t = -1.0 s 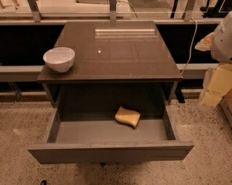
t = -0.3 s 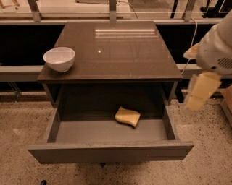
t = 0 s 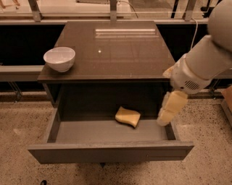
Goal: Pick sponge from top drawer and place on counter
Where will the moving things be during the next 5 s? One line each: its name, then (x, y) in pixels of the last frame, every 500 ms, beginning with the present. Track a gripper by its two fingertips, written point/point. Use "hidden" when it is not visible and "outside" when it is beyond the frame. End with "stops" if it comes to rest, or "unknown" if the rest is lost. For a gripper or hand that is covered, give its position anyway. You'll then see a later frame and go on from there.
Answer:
yellow sponge: (128, 117) (128, 117) (128, 117) (128, 117) (128, 117) (128, 117) (128, 117) (128, 116) (128, 116) (129, 109) (133, 102)
robot gripper with yellow fingers: (161, 124)/(163, 75) (148, 130)/(152, 86) (144, 128)/(150, 86) (139, 129)/(145, 89) (134, 129)/(140, 92) (132, 129)/(137, 97) (130, 129)/(135, 101) (128, 127)/(133, 105) (128, 121)/(130, 108) (130, 115)/(132, 102) (135, 110)/(136, 94)

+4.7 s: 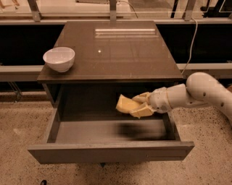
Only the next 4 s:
yellow sponge: (130, 106) (135, 101) (137, 88) (139, 70) (138, 60) (135, 55) (132, 56) (132, 58) (133, 63)
robot gripper with yellow fingers: (131, 113)/(133, 98) (137, 109)/(137, 92) (139, 96)/(140, 79) (141, 78)/(141, 62) (140, 66)/(140, 52) (137, 60)/(138, 49) (133, 61)/(135, 50) (134, 64)/(137, 48) (134, 70)/(141, 42)

